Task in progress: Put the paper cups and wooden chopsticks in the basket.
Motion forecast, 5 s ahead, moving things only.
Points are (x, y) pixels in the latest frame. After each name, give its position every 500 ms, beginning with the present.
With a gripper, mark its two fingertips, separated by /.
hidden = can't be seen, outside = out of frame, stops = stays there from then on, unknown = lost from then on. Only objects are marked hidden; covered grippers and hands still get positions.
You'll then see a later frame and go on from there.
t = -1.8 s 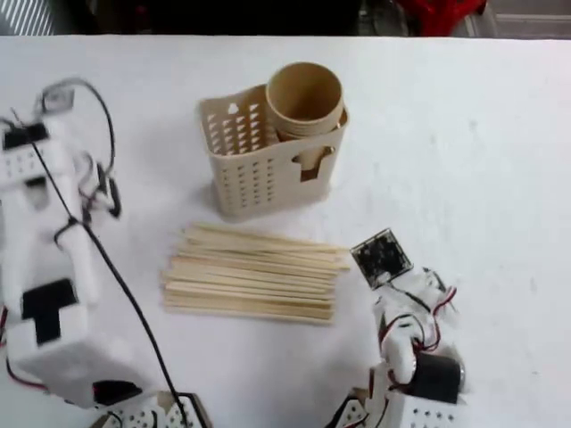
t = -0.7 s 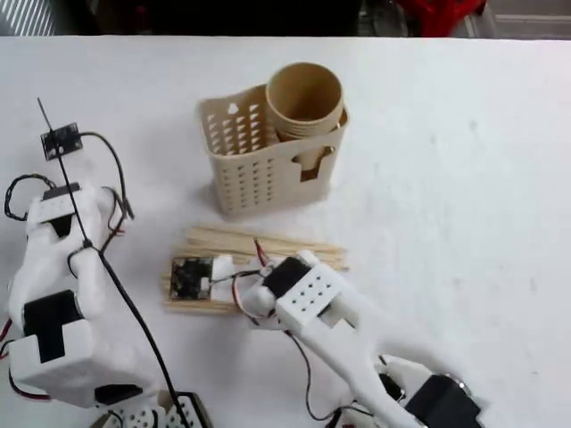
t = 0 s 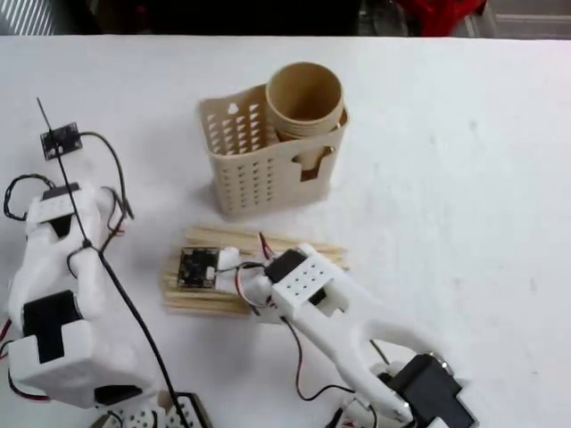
wooden chopstick: (253, 278) (266, 270) (240, 166) (217, 80) (209, 70) (220, 98) (228, 136) stops
right gripper: (260, 284)/(262, 276) (270, 275)/(273, 267) (241, 171)/(248, 165) (213, 82)/(223, 77) (199, 61)/(209, 56) (218, 81)/(235, 73) (254, 146)/(278, 133) (273, 231)/(288, 215) (245, 268)/(251, 250) (250, 262)/(255, 249) (255, 256)/(259, 248)

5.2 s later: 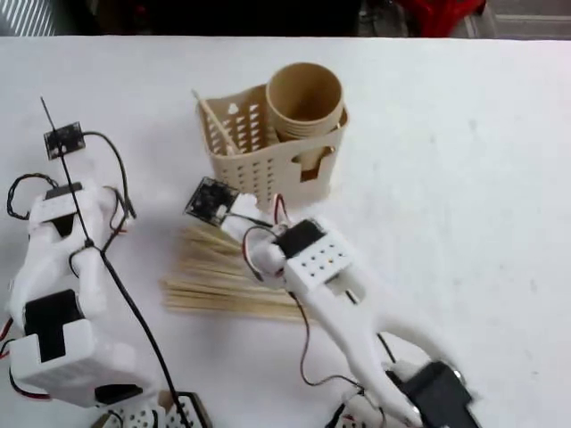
wooden chopstick: (263, 251) (259, 223) (202, 84) (194, 66) (223, 137) stops
wooden chopstick: (262, 257) (268, 275) (305, 276) (280, 374) (280, 374) (280, 374) (280, 374) (280, 374) (280, 374) (278, 376) (287, 286)
right gripper: (257, 254)/(260, 247) (249, 221)/(255, 214) (198, 91)/(208, 84) (186, 64)/(196, 58) (217, 89)/(243, 78) (280, 214)/(293, 194) (302, 323)/(293, 307) (305, 351)/(291, 339) (302, 355)/(287, 344) (295, 356)/(289, 350) (307, 291)/(307, 284)

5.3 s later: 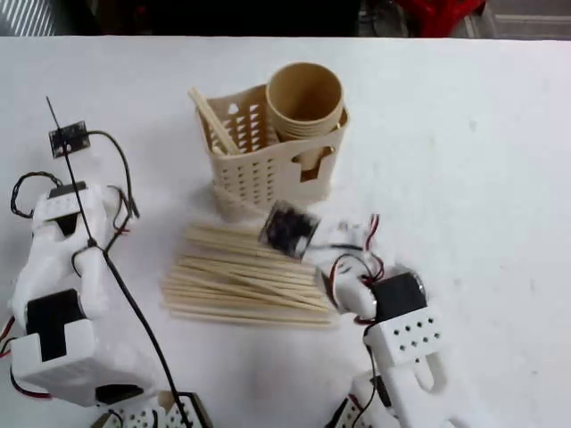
wooden chopstick: (293, 232) (283, 237) (273, 243) (267, 247) (266, 247) (266, 247) (245, 196) (212, 115) (211, 74) (228, 104) (226, 134)
right gripper: (314, 251)/(319, 243) (300, 252)/(304, 244) (285, 253)/(289, 245) (262, 253)/(267, 241) (249, 251)/(252, 239) (251, 247)/(254, 240) (233, 195)/(239, 187) (201, 109)/(212, 102) (197, 63)/(208, 57) (219, 77)/(236, 68) (235, 182)/(250, 166)

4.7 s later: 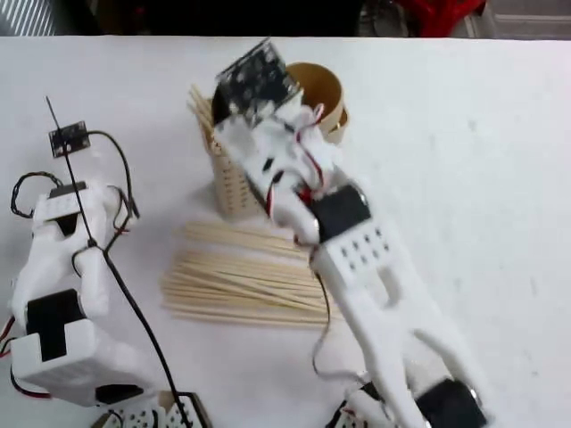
wooden chopstick: (259, 285) (259, 285) (259, 285) (260, 276) (263, 268) (265, 266) stops
right gripper: (219, 87)/(243, 76) (246, 244)/(255, 226) (242, 284)/(245, 266) (247, 276)/(250, 267) (255, 270)/(258, 261) (258, 269)/(262, 259) (262, 268)/(265, 257) (263, 265)/(266, 255) (257, 273)/(260, 259) (257, 279)/(260, 262) (261, 275)/(263, 262)

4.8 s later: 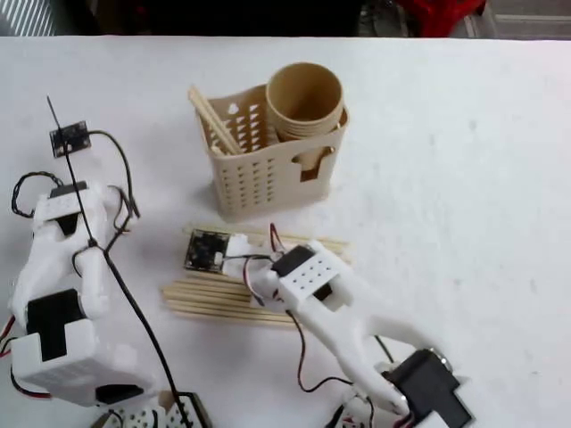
wooden chopstick: (266, 265) (266, 265) (273, 259) (232, 156) (204, 80) (221, 136) stops
right gripper: (261, 278)/(264, 262) (260, 269)/(262, 261) (270, 262)/(273, 254) (220, 147)/(228, 139) (185, 60)/(199, 52) (211, 92)/(239, 70) (268, 244)/(285, 228) (253, 290)/(257, 271) (248, 321)/(246, 307) (260, 306)/(260, 297) (249, 317)/(248, 309)

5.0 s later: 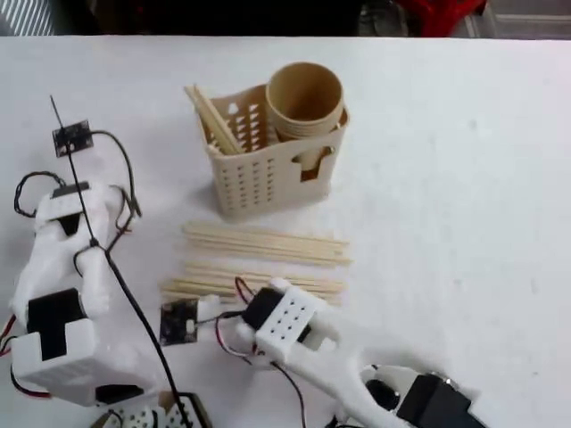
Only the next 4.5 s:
wooden chopstick: (266, 250) (266, 250) (266, 246) (266, 244) (265, 242) (265, 240) (263, 237) (227, 167) (201, 96) (206, 85)
right gripper: (249, 317)/(248, 309) (257, 292)/(258, 282) (263, 279)/(266, 269) (258, 273)/(262, 260) (254, 259)/(259, 243) (258, 246)/(262, 235) (263, 241)/(266, 233) (239, 186)/(247, 179) (200, 102)/(210, 95) (203, 93)/(214, 87)

